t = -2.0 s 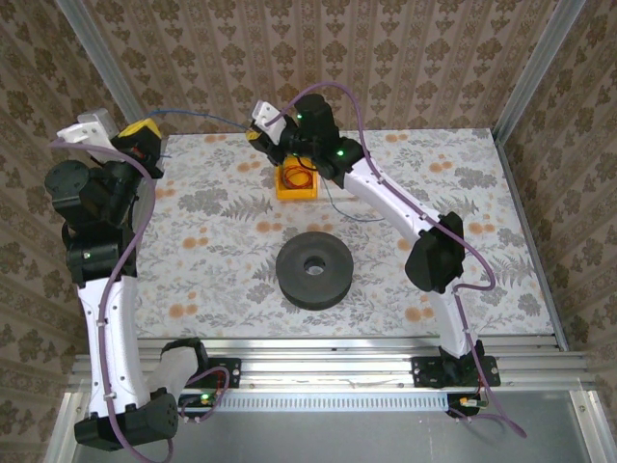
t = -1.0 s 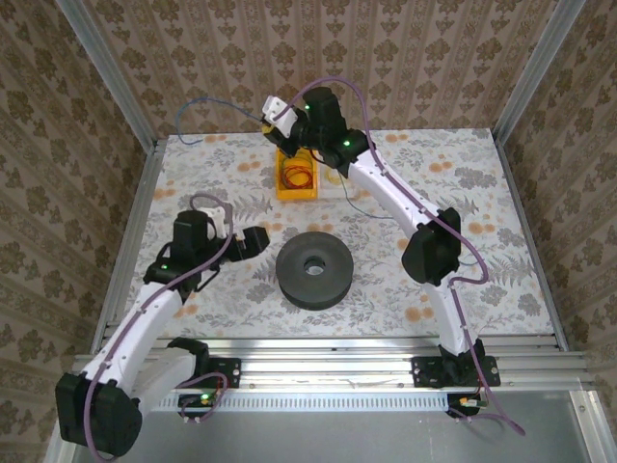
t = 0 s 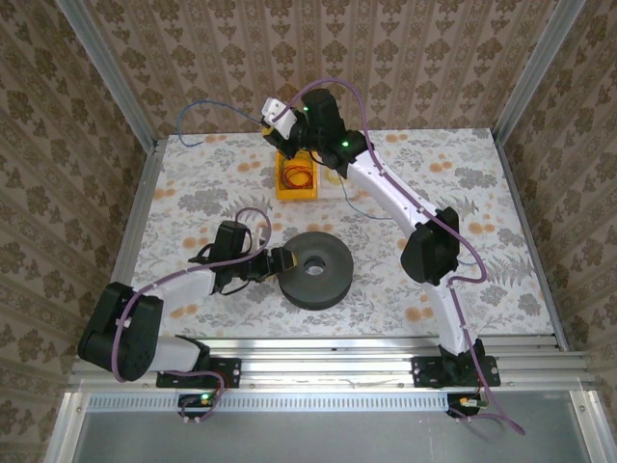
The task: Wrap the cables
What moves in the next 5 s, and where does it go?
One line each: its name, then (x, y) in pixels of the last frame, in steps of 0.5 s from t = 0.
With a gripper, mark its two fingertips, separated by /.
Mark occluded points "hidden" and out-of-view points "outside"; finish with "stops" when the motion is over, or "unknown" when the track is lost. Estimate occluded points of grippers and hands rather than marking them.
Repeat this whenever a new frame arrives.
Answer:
dark gray spool: (315, 270) (318, 264) (255, 248) (224, 236) (218, 228) (220, 222) (220, 219) (221, 216) (221, 216) (221, 218) (220, 221)
thin blue cable: (314, 154) (316, 156) (322, 158) (326, 160) (329, 162) (329, 162) (329, 162) (332, 167) (338, 190) (343, 209) (349, 218)
robot's left gripper: (281, 269)/(295, 262) (292, 255)/(293, 254) (239, 221)/(241, 221) (229, 225)/(231, 226) (225, 214)/(227, 215) (225, 209)/(226, 209) (223, 204)/(229, 204) (205, 196)/(226, 198) (160, 217)/(184, 214) (172, 221)/(194, 218) (174, 222)/(196, 219)
robot's right gripper: (264, 131)/(265, 129) (264, 132)/(264, 131) (267, 131)/(268, 130) (274, 137)/(275, 136) (275, 139)/(275, 137) (276, 138)/(276, 137) (276, 138)/(277, 136) (277, 141)/(277, 139) (272, 166)/(273, 165) (268, 185)/(268, 184) (271, 200)/(271, 199)

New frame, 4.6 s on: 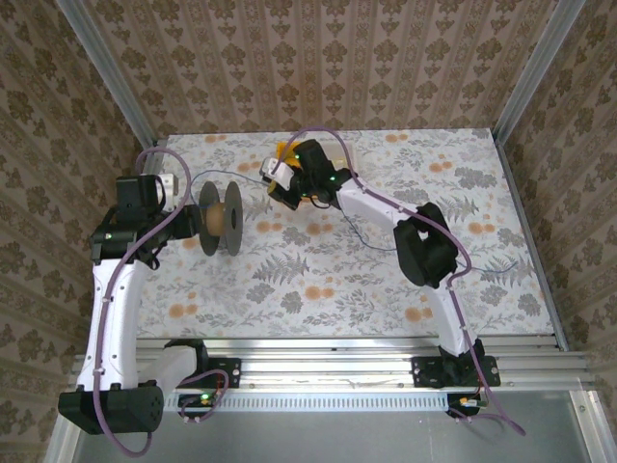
dark gray spool: (221, 218) (220, 222) (218, 229) (217, 239) (215, 245) (215, 245) (204, 188) (197, 166) (207, 167) (206, 165) (196, 153)
thin blue cable: (343, 212) (351, 219) (358, 224) (362, 228) (364, 230) (363, 230) (336, 196) (327, 179) (330, 181) (330, 194) (310, 227)
robot's left gripper: (172, 220)/(194, 217) (178, 226)/(199, 223) (184, 225)/(204, 221) (186, 225)/(203, 221) (192, 225)/(203, 223) (196, 221)/(198, 221) (184, 164)/(186, 164) (172, 133)/(174, 133) (185, 136)/(188, 136) (183, 140)/(185, 140) (164, 123)/(166, 122)
robot's right gripper: (269, 191)/(269, 190) (271, 201)/(271, 200) (271, 203)/(272, 202) (273, 205)/(274, 204) (272, 211)/(272, 210) (272, 211)/(272, 209) (263, 164)/(264, 163) (255, 137)/(255, 135) (260, 141)/(260, 140) (259, 165)/(260, 164) (273, 196)/(276, 191)

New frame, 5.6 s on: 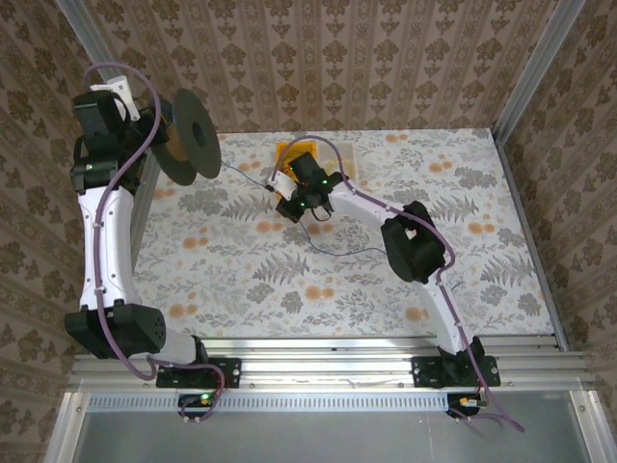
dark gray spool: (186, 137) (196, 140) (226, 161) (235, 178) (240, 186) (228, 184) (206, 177) (201, 167) (203, 164) (206, 160) (214, 151)
thin blue cable: (299, 222) (281, 235) (278, 193) (293, 155) (291, 140) (282, 141) (276, 141) (274, 140) (277, 133) (281, 129) (287, 131)
robot's left gripper: (153, 116)/(155, 115) (164, 119)/(166, 118) (207, 134)/(210, 134) (224, 150)/(226, 150) (240, 151)/(242, 153) (221, 153)/(223, 155) (193, 145)/(195, 146) (179, 134)/(182, 135) (181, 133)/(184, 134) (182, 128)/(184, 129) (188, 120)/(190, 121)
robot's right gripper: (279, 209)/(279, 208) (261, 233)/(262, 232) (254, 194)/(254, 192) (258, 145)/(258, 143) (271, 133)/(271, 131) (306, 139)/(310, 129) (325, 145)/(330, 135) (334, 154)/(339, 148) (329, 149)/(338, 138) (331, 140)/(332, 139) (339, 151)/(340, 150)

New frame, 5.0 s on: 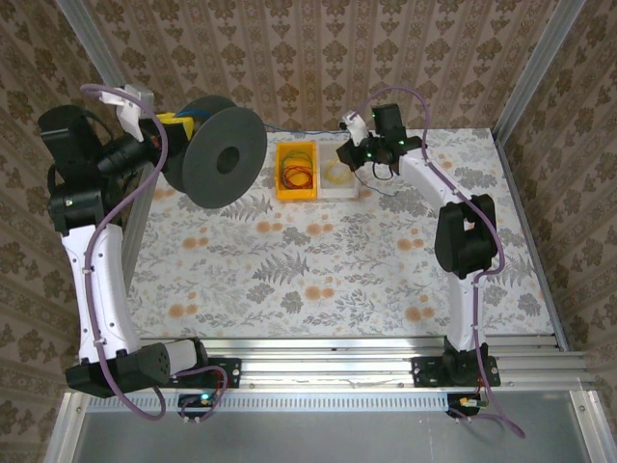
dark gray spool: (214, 151) (213, 155) (204, 123) (206, 99) (224, 107) (251, 146) (253, 159) (248, 166) (242, 167) (235, 162) (229, 159)
thin blue cable: (287, 131) (289, 129) (287, 133) (278, 152) (276, 165) (291, 156) (291, 149) (287, 143) (282, 137) (277, 133) (271, 130)
robot's left gripper: (188, 120)/(190, 121) (188, 131)/(189, 132) (163, 91)/(164, 92) (161, 78)/(162, 77) (191, 77)/(193, 76) (242, 116)/(244, 117) (260, 138)/(262, 139) (254, 145)/(256, 146) (230, 136)/(232, 138) (213, 129)/(215, 130) (206, 127)/(208, 128)
robot's right gripper: (339, 151)/(339, 150) (353, 134)/(354, 134) (341, 164)/(342, 164) (325, 203)/(326, 202) (317, 211)/(318, 209) (314, 172)/(315, 171) (324, 115)/(325, 113) (320, 133)/(321, 132) (328, 147)/(330, 143) (340, 157)/(343, 152) (342, 161)/(347, 155)

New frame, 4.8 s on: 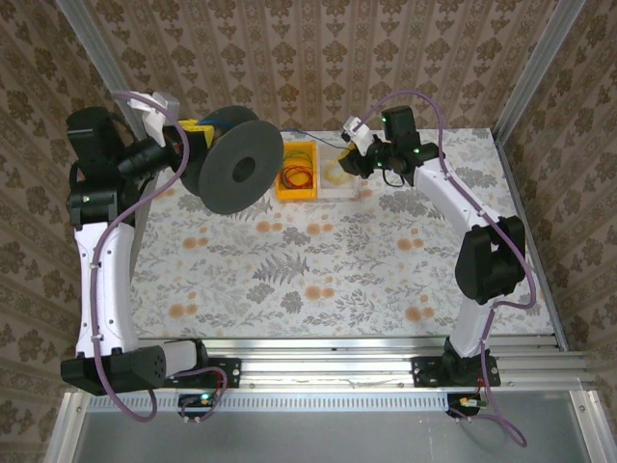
dark gray spool: (231, 160) (227, 159) (226, 156) (230, 150) (237, 140) (244, 130) (253, 132) (264, 154) (273, 172) (274, 177) (276, 180)
thin blue cable: (273, 130) (271, 130) (271, 128) (270, 130) (267, 140) (264, 150) (266, 158) (277, 163) (286, 167) stops
robot's left gripper: (209, 127)/(210, 129) (203, 126)/(205, 127) (199, 124)/(200, 125) (198, 117)/(200, 118) (198, 95)/(200, 95) (224, 96)/(226, 96) (241, 101)/(244, 102) (269, 124)/(271, 125) (276, 138)/(278, 139) (280, 143)/(282, 145) (282, 151)/(284, 153)
robot's right gripper: (340, 159)/(344, 154) (344, 164)/(348, 159) (350, 166)/(351, 165) (345, 175)/(346, 174) (317, 202)/(318, 201) (298, 223)/(298, 222) (299, 211)/(300, 210) (296, 178)/(296, 177) (310, 150)/(310, 148) (315, 148)/(315, 147) (317, 157)/(317, 155)

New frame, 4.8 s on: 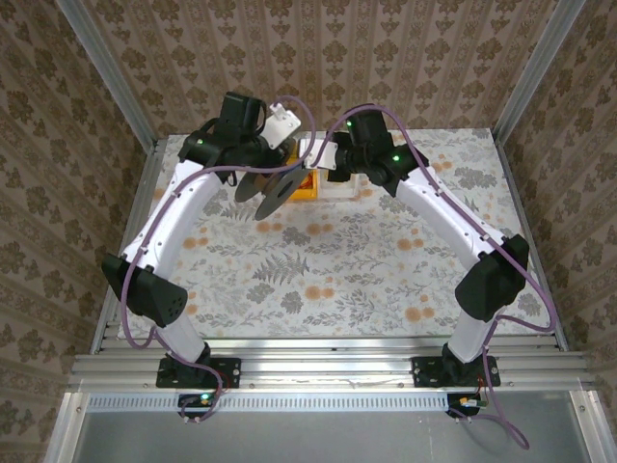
dark gray spool: (274, 180) (279, 179) (283, 183) (272, 185) (269, 176) (271, 158) (272, 143) (271, 141) (270, 139) stops
thin blue cable: (288, 170) (292, 168) (294, 171) (277, 196) (273, 194) (278, 175) (282, 160) (281, 158) (280, 157) (278, 156) (275, 156)
robot's left gripper: (281, 150)/(282, 151) (288, 152)/(290, 154) (293, 156)/(294, 158) (275, 154)/(276, 157) (275, 156)/(276, 159) (270, 124)/(273, 125) (263, 111)/(265, 113) (258, 109)/(260, 110) stops
robot's right gripper: (315, 155)/(315, 154) (323, 148)/(323, 147) (328, 153)/(329, 152) (339, 165)/(340, 155) (352, 171)/(363, 148) (321, 204)/(336, 192) (308, 206)/(319, 202) (308, 207)/(316, 205) (308, 209)/(315, 207) (308, 205)/(312, 203) (304, 209)/(305, 209)

